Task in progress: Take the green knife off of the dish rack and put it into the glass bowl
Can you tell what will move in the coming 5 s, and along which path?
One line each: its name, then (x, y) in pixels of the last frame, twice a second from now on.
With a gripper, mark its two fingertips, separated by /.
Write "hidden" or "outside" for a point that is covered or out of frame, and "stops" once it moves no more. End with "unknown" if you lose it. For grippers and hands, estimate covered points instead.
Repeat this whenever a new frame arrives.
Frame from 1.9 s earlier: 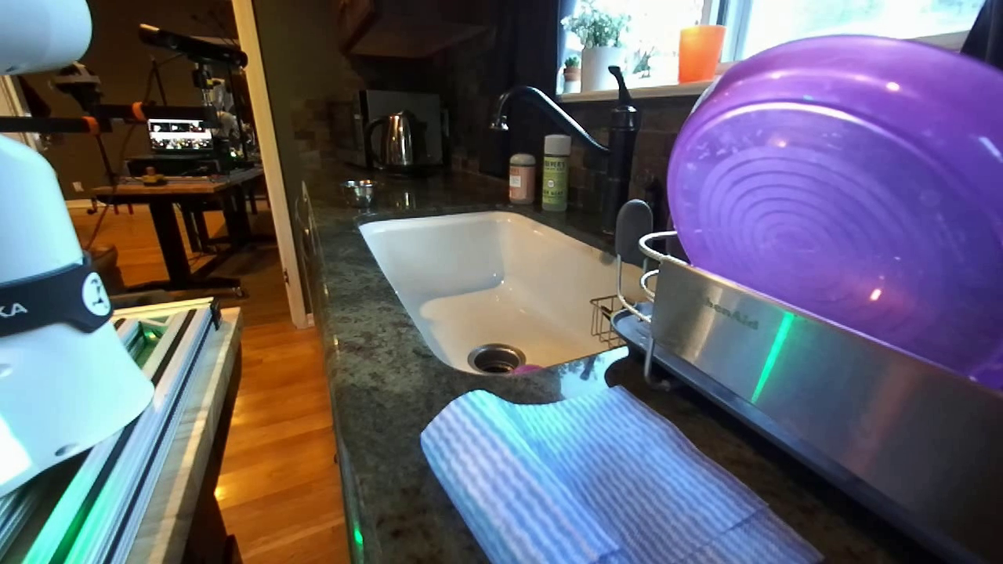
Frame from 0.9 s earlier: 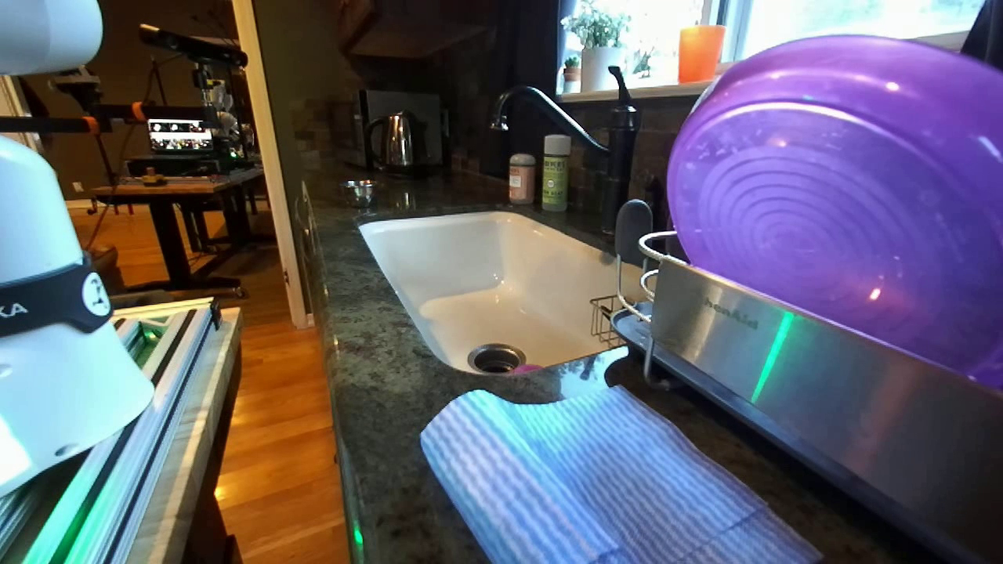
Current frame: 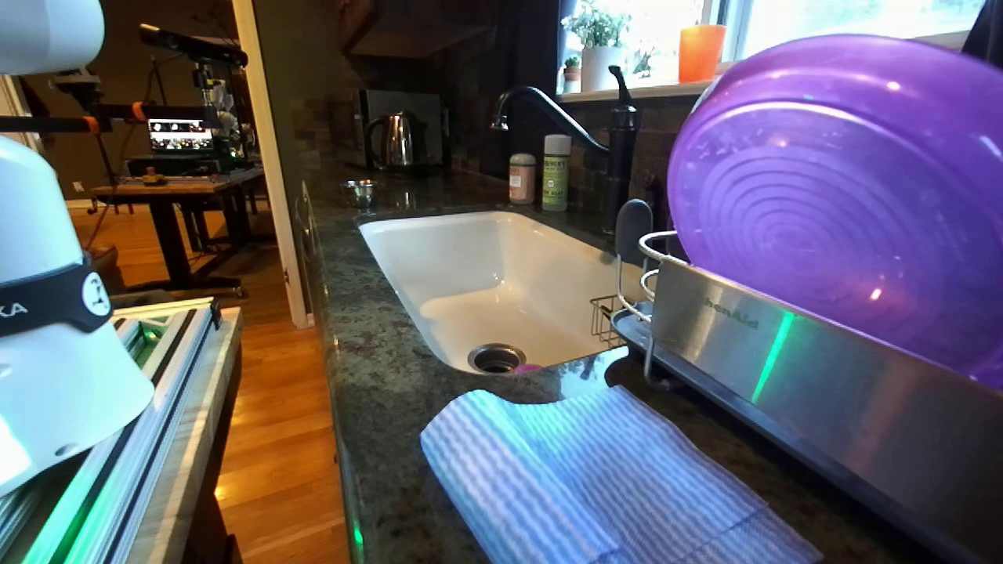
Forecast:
green plastic knife: hidden hidden hidden hidden (733, 72) (730, 66) (629, 75) (562, 91) (575, 80) (525, 50) (456, 55)
gripper: outside outside outside outside outside outside (626, 10)/(615, 8) (556, 62)/(547, 59) (589, 52)/(579, 50) (531, 17)/(523, 17) (452, 28)/(446, 29)

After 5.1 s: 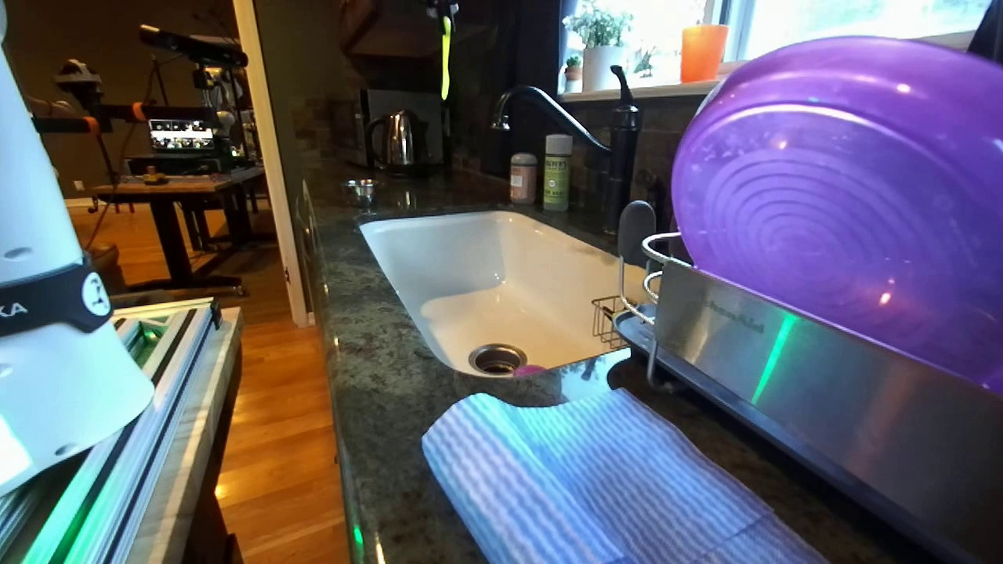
green plastic knife: (447, 56) (435, 83) (423, 108) (414, 124) (402, 139) (389, 149) (394, 144) (393, 152) (385, 153) (375, 157) (372, 166)
gripper: (449, 29)/(443, 30) (454, 36)/(448, 37) (432, 93)/(428, 94) (427, 105)/(424, 105) (417, 120)/(414, 120) (396, 131)/(394, 131) (407, 116)/(405, 115) (406, 131)/(404, 131) (399, 128)/(398, 128) (388, 135)/(387, 135) (385, 147)/(384, 147)

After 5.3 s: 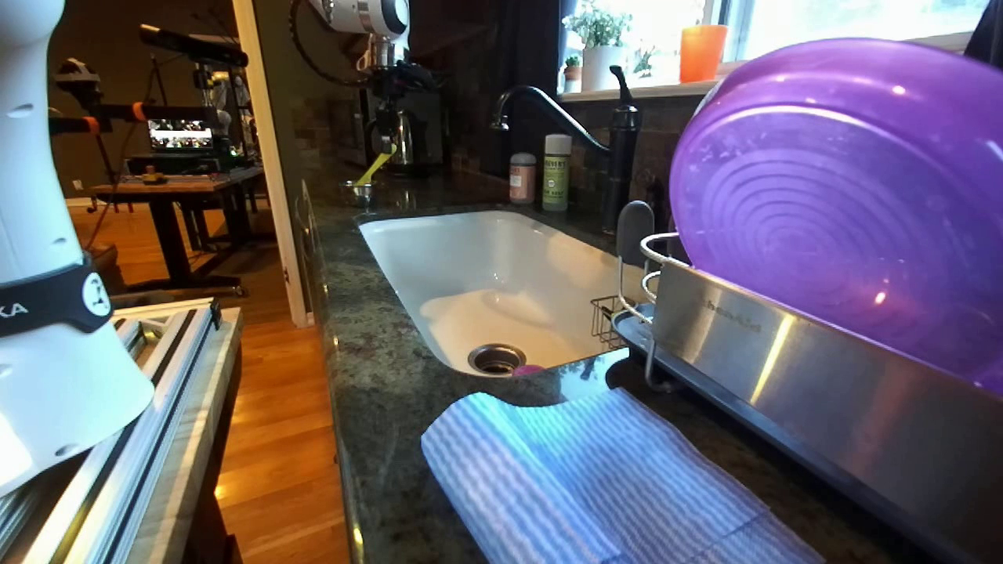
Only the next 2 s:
green plastic knife: (373, 169) (389, 187) (437, 261) (487, 339) (494, 340)
gripper: (385, 151)/(384, 150) (386, 157)/(383, 156) (390, 150)/(382, 148) (402, 139)/(394, 138) (400, 139)/(392, 139)

